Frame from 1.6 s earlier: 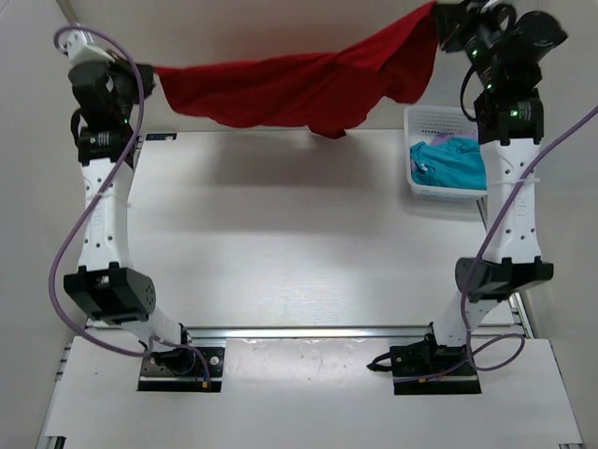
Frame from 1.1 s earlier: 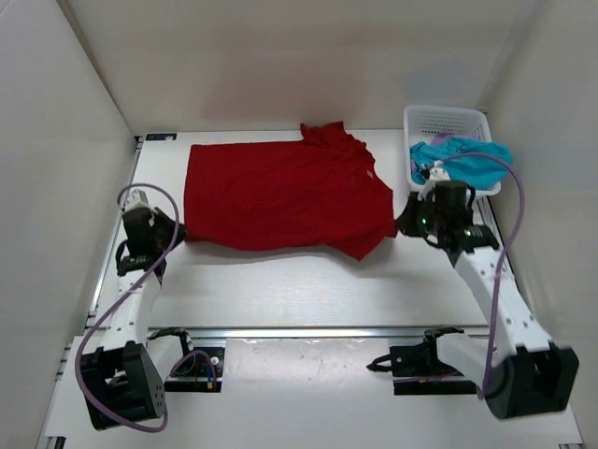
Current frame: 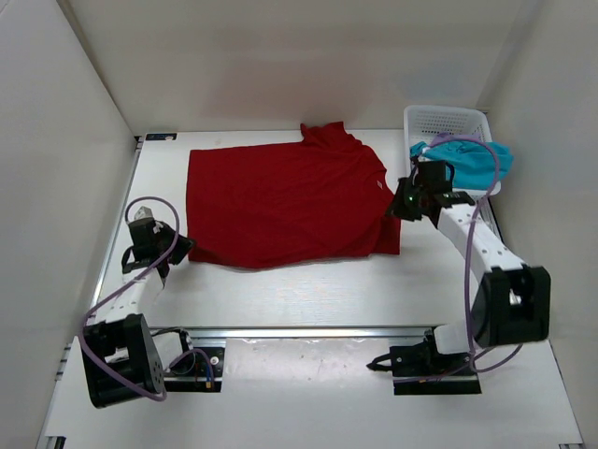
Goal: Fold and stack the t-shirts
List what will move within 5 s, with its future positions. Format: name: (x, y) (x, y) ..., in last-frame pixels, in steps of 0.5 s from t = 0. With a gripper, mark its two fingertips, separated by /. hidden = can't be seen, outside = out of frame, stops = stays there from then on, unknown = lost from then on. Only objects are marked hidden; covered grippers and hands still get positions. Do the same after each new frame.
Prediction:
red t-shirt: (292, 199) (292, 194) (291, 190) (291, 188) (291, 188) (291, 188) (291, 188) (291, 188) (291, 188) (293, 193) (298, 210)
robot's left gripper: (193, 241)/(193, 241) (186, 228)/(186, 228) (183, 224)/(183, 224) (174, 215)/(180, 206) (191, 258)/(197, 248) (196, 243)/(196, 243) (195, 239)/(195, 239) (196, 238)/(196, 238) (196, 238)/(196, 238) (183, 242)/(183, 242) (186, 270)/(186, 270)
robot's right gripper: (387, 213)/(389, 214) (386, 187)/(388, 188) (382, 177)/(384, 178) (372, 170)/(385, 173) (371, 179)/(375, 180) (377, 219)/(387, 225) (392, 225)/(399, 231) (388, 210)/(398, 217) (390, 215)/(393, 217) (396, 241)/(397, 243) (404, 271)/(406, 273)

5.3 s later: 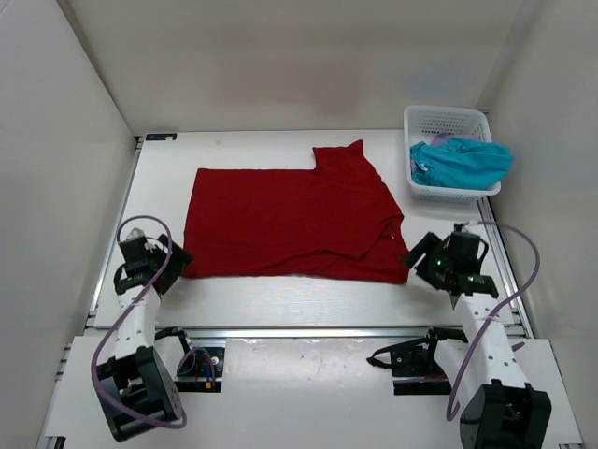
red t-shirt: (299, 219) (299, 219) (299, 219) (299, 219) (299, 219) (299, 219) (299, 221) (295, 231) stops
robot's left gripper: (176, 276)/(192, 257) (245, 254)/(251, 252) (248, 257)/(254, 256) (252, 256)/(257, 255) (254, 257)/(258, 256) (263, 253)/(266, 252) (267, 261)/(269, 261) (253, 277)/(261, 275) (220, 194)/(226, 188) (188, 185)/(199, 178) (187, 188)/(198, 183)
robot's right gripper: (400, 259)/(416, 272) (361, 254)/(372, 257) (359, 252)/(368, 255) (357, 248)/(359, 249) (340, 211)/(343, 212) (338, 225)/(340, 226) (331, 262)/(334, 262) (333, 273)/(338, 273) (319, 186)/(321, 186) (312, 198)/(314, 197) (312, 195)/(314, 195)

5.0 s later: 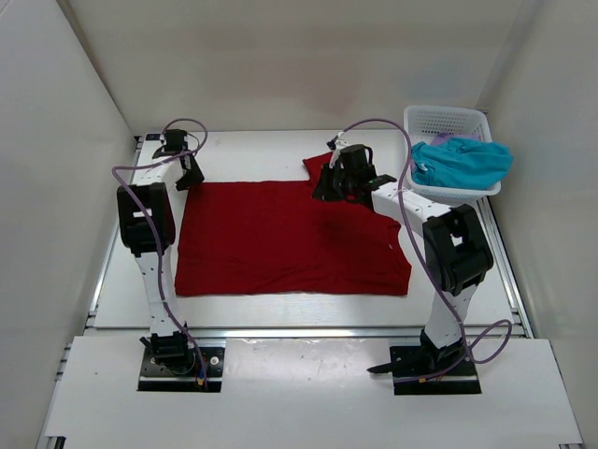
red t-shirt: (294, 234) (294, 234) (294, 234) (294, 234) (294, 234) (293, 234) (292, 236) (290, 242) (291, 251) (292, 255) (292, 257)
robot's left gripper: (187, 188)/(198, 183) (193, 186)/(193, 186) (196, 185)/(196, 185) (199, 184)/(199, 184) (200, 182)/(200, 182) (196, 179)/(196, 179) (198, 183)/(198, 183) (192, 188)/(192, 188) (182, 202)/(182, 202) (180, 214)/(180, 214) (174, 242)/(179, 233)
robot's right gripper: (312, 195)/(314, 195) (324, 173)/(331, 174) (348, 149)/(361, 151) (342, 153)/(353, 157) (342, 154)/(343, 155) (345, 154)/(347, 154) (332, 170)/(334, 170) (360, 195)/(363, 195) (371, 222)/(373, 222) (382, 254)/(384, 255) (384, 267)/(392, 270)

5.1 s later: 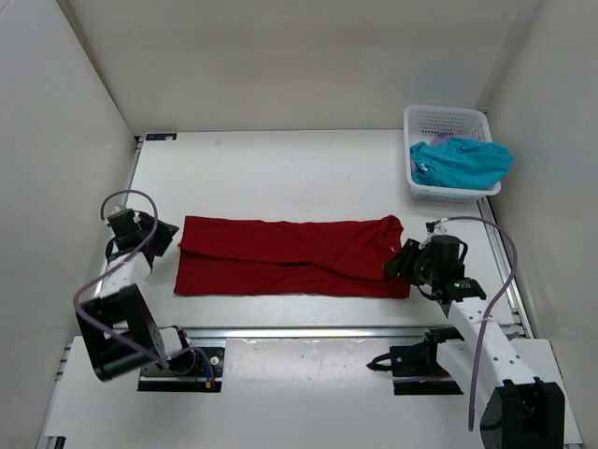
robot's left gripper: (171, 237)/(176, 228) (216, 218)/(221, 214) (229, 227)/(232, 224) (223, 222)/(226, 218) (248, 215)/(251, 212) (256, 223)/(259, 221) (268, 229)/(271, 227) (292, 264)/(297, 263) (284, 266)/(287, 265) (268, 263)/(271, 261) (269, 259)/(273, 257)
robot's right gripper: (384, 265)/(393, 269) (336, 244)/(344, 243) (331, 252)/(333, 252) (322, 281)/(326, 280) (344, 245)/(350, 245) (341, 286)/(344, 285) (370, 223)/(379, 225) (378, 230)/(389, 233) (387, 225)/(389, 225) (388, 205)/(390, 206) (384, 205)/(396, 211)

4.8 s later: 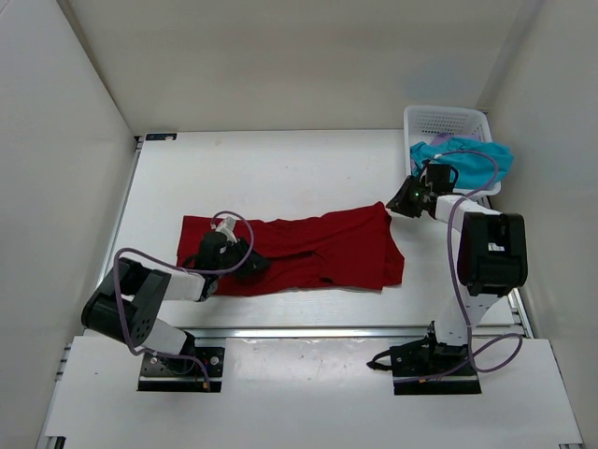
red t-shirt: (293, 254) (293, 254) (294, 254) (294, 254) (296, 253) (296, 252) (296, 252) (284, 229) (278, 212) (279, 213) (291, 218)
robot's left gripper: (266, 263)/(269, 261) (266, 254)/(270, 252) (228, 236)/(230, 231) (228, 217)/(231, 212) (217, 225)/(217, 221) (211, 208)/(212, 203) (269, 220)/(273, 217) (253, 231)/(258, 228) (245, 240)/(248, 239) (238, 240)/(242, 238) (250, 249)/(255, 247)
robot's right gripper: (387, 205)/(392, 208) (375, 223)/(377, 223) (377, 250)/(379, 251) (361, 210)/(368, 213) (378, 210)/(381, 211) (363, 202)/(372, 204) (360, 245)/(362, 245) (317, 168)/(319, 169) (310, 174)/(319, 173) (269, 252)/(281, 252) (323, 251)/(326, 252)

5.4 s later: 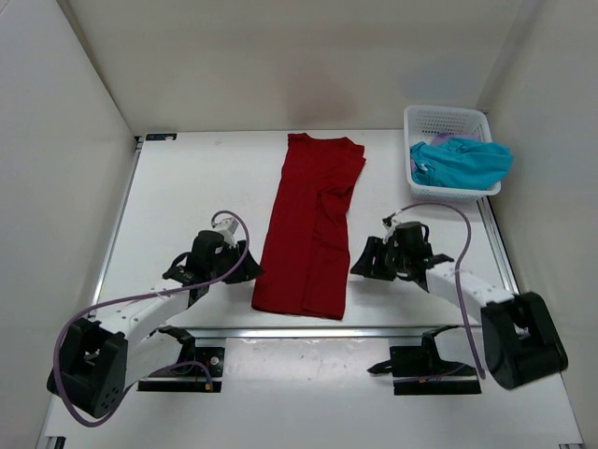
red t-shirt: (310, 227) (310, 227) (312, 220) (315, 210) (316, 204) (318, 201) (318, 201) (317, 202) (315, 205) stops
robot's left gripper: (250, 271)/(262, 270) (255, 296)/(263, 297) (263, 309)/(263, 309) (278, 251)/(278, 251) (282, 201)/(282, 201) (279, 203)/(282, 201) (286, 214)/(292, 212) (287, 248)/(292, 246) (282, 258)/(288, 257) (254, 257)/(266, 252) (267, 257)/(272, 255)
robot's right gripper: (350, 271)/(363, 274) (338, 310)/(346, 311) (338, 325)/(340, 325) (344, 255)/(346, 256) (363, 219)/(364, 219) (357, 209)/(360, 210) (340, 195)/(342, 195) (310, 228)/(312, 228) (318, 185)/(320, 185) (347, 246)/(351, 247) (347, 264)/(354, 267)

